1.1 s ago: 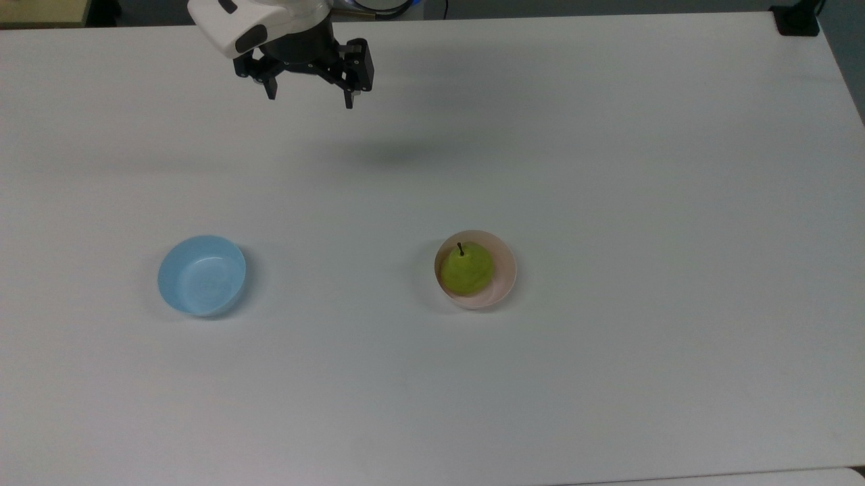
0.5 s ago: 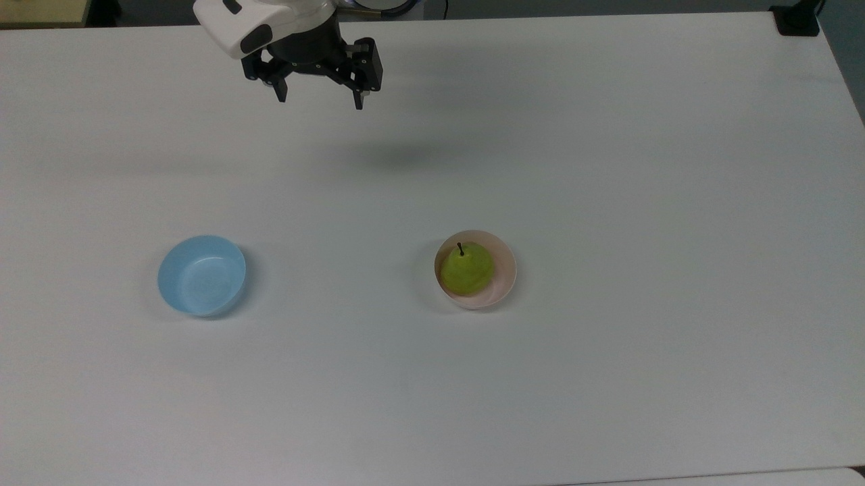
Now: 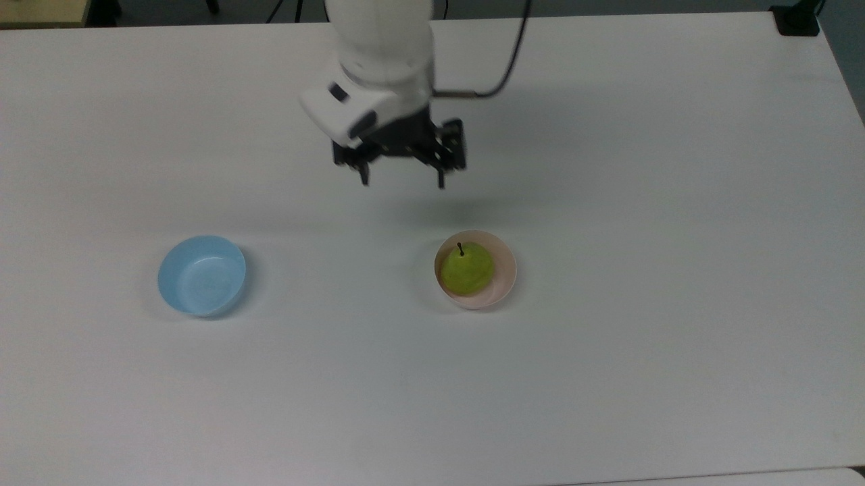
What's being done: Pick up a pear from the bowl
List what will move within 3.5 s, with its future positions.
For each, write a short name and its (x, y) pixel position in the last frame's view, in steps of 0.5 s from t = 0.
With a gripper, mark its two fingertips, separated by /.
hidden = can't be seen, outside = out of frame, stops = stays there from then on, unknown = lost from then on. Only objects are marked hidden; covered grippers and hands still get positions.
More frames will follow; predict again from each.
green pear: (468, 269) (468, 269) (466, 269) (462, 270) (453, 257) (391, 204) (343, 191) (341, 205)
gripper: (370, 183)/(439, 185) (442, 263)/(507, 265) (446, 273)/(497, 276) (448, 277)/(491, 279) (447, 263)/(493, 265) (364, 196)/(413, 197) (319, 191)/(362, 192) (327, 214)/(367, 216)

